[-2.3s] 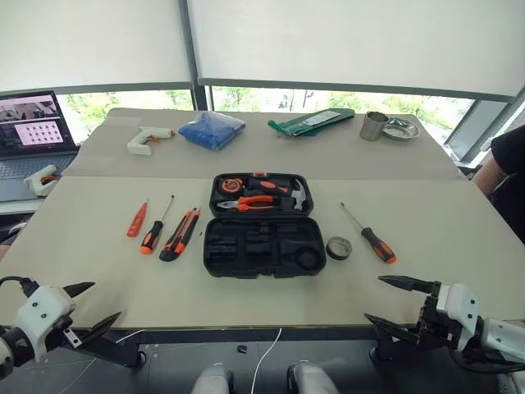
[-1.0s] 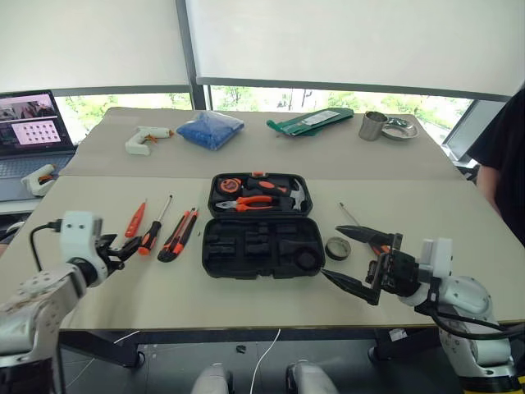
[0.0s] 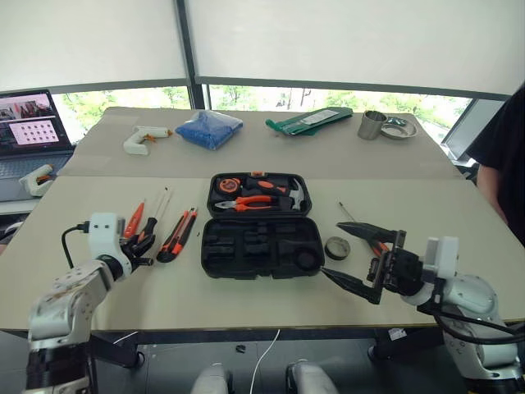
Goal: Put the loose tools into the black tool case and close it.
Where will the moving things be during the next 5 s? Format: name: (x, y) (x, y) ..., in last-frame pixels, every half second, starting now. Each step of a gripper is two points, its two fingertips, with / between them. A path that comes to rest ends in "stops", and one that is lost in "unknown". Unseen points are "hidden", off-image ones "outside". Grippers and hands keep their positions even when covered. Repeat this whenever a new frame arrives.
black and orange screwdriver: (153, 222) (233, 207) (261, 222) (262, 225) (264, 226) (265, 227) (261, 227) (257, 227) stops
black and orange screwdriver: (369, 236) (372, 236) (374, 236) (375, 237) (376, 237) (377, 237) (374, 236) (370, 235) (370, 234) (373, 226) (306, 225)
orange voltage tester pen: (135, 220) hidden hidden hidden hidden (147, 216) (145, 217) (142, 219) (139, 220) stops
orange and black utility knife: (177, 236) (182, 234) (185, 233) (187, 233) (188, 233) (189, 232) (186, 233) (183, 235) (181, 236) stops
left gripper: (138, 236)/(154, 236) (222, 208)/(226, 213) (254, 219)/(254, 225) (258, 222)/(258, 227) (262, 223)/(262, 228) (266, 224)/(266, 229) (246, 230)/(248, 247) (220, 238)/(225, 269) (217, 239)/(221, 277) (218, 236)/(224, 274) (193, 235)/(209, 268)
right gripper: (336, 224)/(321, 268) (361, 204)/(344, 246) (361, 195)/(345, 236) (358, 198)/(343, 238) (355, 202)/(340, 242) (353, 206)/(338, 245) (386, 229)/(365, 258) (429, 255)/(398, 273) (412, 251)/(386, 263) (389, 234)/(375, 243) (322, 225)/(318, 236)

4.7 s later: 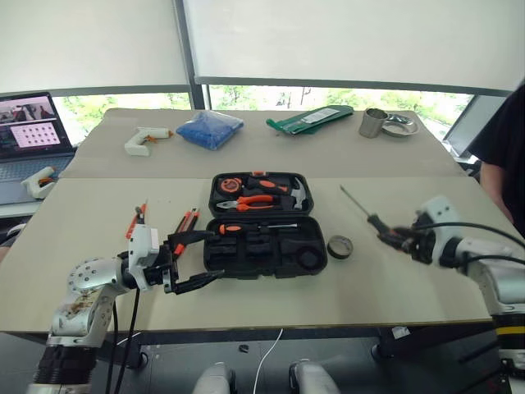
black and orange screwdriver: (374, 220) (261, 228) (269, 230) (277, 232) (273, 234) stops
left gripper: (215, 234)/(224, 272) (179, 236)/(199, 266) (183, 237)/(202, 268) (187, 239)/(206, 269) (186, 240)/(205, 272) (185, 241)/(204, 273) (178, 242)/(199, 271) (143, 244)/(169, 267) (59, 267)/(96, 272) (76, 238)/(105, 241) (113, 226)/(129, 228)
right gripper: (389, 229)/(378, 236) (277, 222)/(278, 236) (285, 223)/(287, 237) (293, 224)/(295, 238) (290, 218)/(294, 238) (259, 226)/(261, 231) (254, 228)/(255, 233) (270, 225)/(269, 236) (321, 224)/(311, 258) (324, 208)/(313, 249) (315, 200)/(306, 241)

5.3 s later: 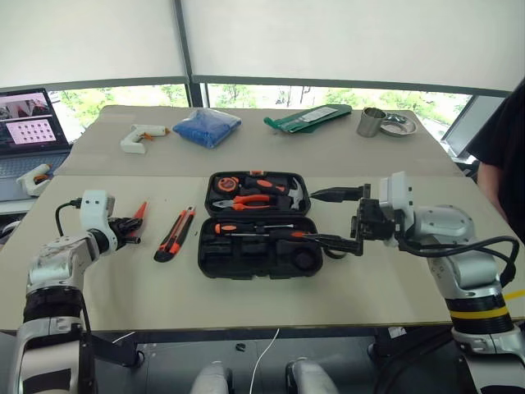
orange voltage tester pen: (136, 219) (205, 226) (238, 236) (239, 240) (239, 240) (237, 241) stops
left gripper: (135, 218)/(143, 221) (200, 223)/(203, 229) (232, 233)/(232, 240) (233, 237)/(233, 244) (235, 231)/(234, 248) (249, 226)/(247, 234) (242, 234)/(241, 241) (218, 231)/(217, 236) (71, 264)/(109, 271) (128, 244)/(158, 250) (176, 228)/(194, 233)
right gripper: (310, 195)/(302, 236) (337, 208)/(329, 247) (350, 213)/(341, 252) (349, 215)/(339, 253) (345, 210)/(334, 249) (336, 204)/(325, 241) (334, 208)/(324, 244) (334, 207)/(324, 244) (332, 204)/(320, 242) (329, 200)/(318, 240) (326, 198)/(316, 238)

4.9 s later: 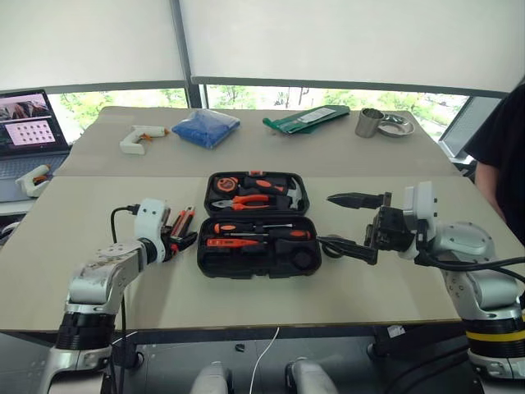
orange and black utility knife: (176, 234) (199, 230) (236, 247) (251, 258) (254, 256) (255, 258) (256, 262) (256, 262) (257, 261) (256, 262) (252, 264)
left gripper: (174, 228)/(197, 234) (198, 223)/(204, 235) (232, 242)/(234, 257) (247, 255)/(249, 269) (251, 252)/(250, 267) (251, 237)/(250, 262) (253, 228)/(251, 251) (259, 244)/(257, 251) (263, 253)/(261, 259) (248, 238)/(249, 250) (221, 217)/(224, 244)
right gripper: (326, 198)/(316, 238) (340, 212)/(331, 252) (347, 220)/(339, 260) (345, 219)/(336, 259) (344, 219)/(335, 258) (343, 220)/(334, 259) (340, 220)/(330, 258) (337, 219)/(326, 255) (339, 223)/(327, 258) (363, 241)/(347, 271) (383, 254)/(366, 282)

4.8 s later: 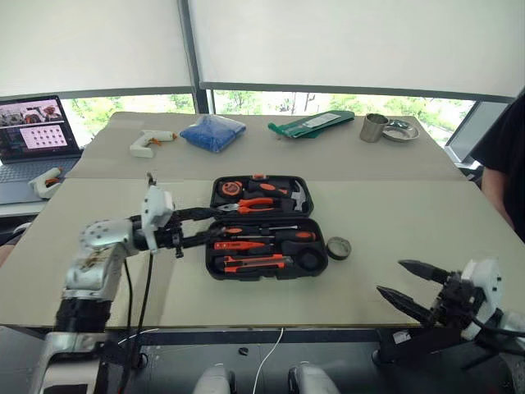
black and orange screwdriver: (258, 229) (253, 230) (255, 230) (252, 229) (255, 229) (256, 230) (256, 230) (253, 239) (251, 248) (251, 251) (251, 254)
black and orange screwdriver: (276, 236) (273, 236) (275, 236) (272, 236) (275, 236) (276, 236) (276, 236) (274, 247) (272, 258) (272, 262) (272, 265)
orange voltage tester pen: (241, 245) (237, 246) (238, 246) (235, 246) (239, 245) (240, 246) (240, 246) (235, 256) (231, 265) (231, 269) (230, 271)
orange and black utility knife: (253, 263) (250, 264) (251, 264) (248, 263) (251, 264) (253, 264) (253, 264) (248, 276) (244, 288) (243, 292) (242, 294)
roll of black tape: (339, 248) (335, 247) (339, 247) (340, 245) (304, 253) (310, 258) (310, 258) (308, 272) (307, 286) (306, 292) (306, 295)
black tool case: (265, 228) (262, 228) (262, 228) (259, 227) (263, 228) (264, 228) (264, 228) (261, 237) (258, 246) (258, 251) (258, 254)
left gripper: (221, 212)/(226, 232) (220, 224)/(222, 260) (223, 231)/(225, 272) (224, 234)/(225, 277) (213, 242)/(217, 284) (205, 240)/(211, 276) (185, 210)/(193, 215) (197, 223)/(200, 228) (208, 236)/(208, 240) (200, 223)/(199, 227) (209, 211)/(209, 216)
right gripper: (399, 262)/(377, 286) (359, 242)/(349, 274) (345, 243)/(339, 267) (340, 247)/(336, 255) (304, 254)/(302, 263) (310, 246)/(308, 257) (319, 208)/(315, 219) (314, 220)/(312, 228) (308, 232)/(308, 237) (316, 227)/(316, 231) (308, 216)/(308, 221)

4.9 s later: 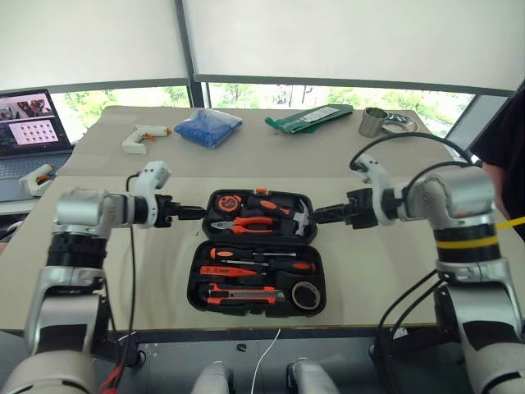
black and orange screwdriver: (272, 265) (272, 266) (273, 260) (275, 254) (275, 254) hidden hidden hidden hidden hidden hidden
orange and black utility knife: (242, 294) (242, 296) (245, 289) (249, 283) (249, 284) hidden hidden hidden hidden hidden hidden
roll of black tape: (305, 295) (307, 297) (309, 288) (311, 278) (311, 278) hidden hidden hidden hidden hidden hidden
black tool case: (258, 254) (258, 254) (260, 247) (263, 245) (264, 260) (261, 265) (261, 255) (260, 246) (256, 245) stops
left gripper: (207, 211)/(207, 215) (218, 213)/(218, 218) (210, 206)/(210, 211) (201, 216)/(202, 222) (199, 233)/(203, 238) (212, 223)/(213, 226) (208, 229)/(208, 234) (193, 224)/(194, 228) (243, 236)/(243, 240) (257, 239)/(257, 242) (255, 239)/(255, 242)
right gripper: (309, 214)/(309, 219) (304, 224)/(304, 230) (310, 217)/(310, 223) (320, 218)/(318, 224) (329, 251)/(322, 257) (325, 302)/(324, 306) (303, 281)/(302, 284) (305, 250)/(305, 252) (314, 255)/(313, 257) (299, 260)/(299, 262) (289, 269)/(289, 272)

